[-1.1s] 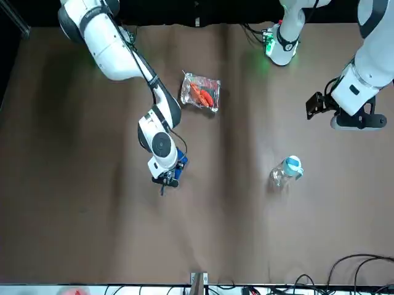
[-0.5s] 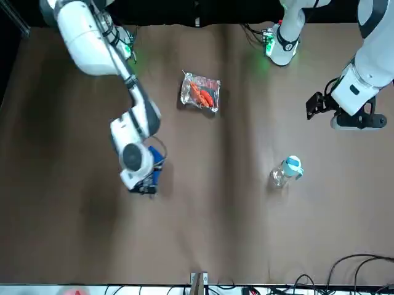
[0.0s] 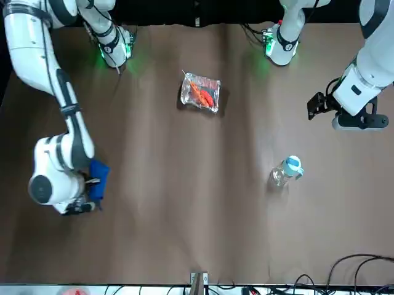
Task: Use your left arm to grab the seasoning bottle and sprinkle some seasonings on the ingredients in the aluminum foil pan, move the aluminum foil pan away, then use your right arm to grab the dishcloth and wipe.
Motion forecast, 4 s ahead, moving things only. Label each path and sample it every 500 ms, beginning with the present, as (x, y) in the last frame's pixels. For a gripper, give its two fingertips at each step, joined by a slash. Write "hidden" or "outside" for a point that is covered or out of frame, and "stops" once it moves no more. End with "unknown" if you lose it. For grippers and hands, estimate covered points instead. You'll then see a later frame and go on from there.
blue dishcloth: (96, 181) (87, 187) (91, 188) (95, 189) stops
left gripper: (99, 179)/(99, 183) (91, 183)/(91, 187) (95, 185)/(95, 189) (99, 186)/(99, 190) (97, 183)/(97, 190) (78, 146)/(78, 157) (78, 114)/(78, 129) (78, 94)/(78, 110) (78, 95)/(78, 111)

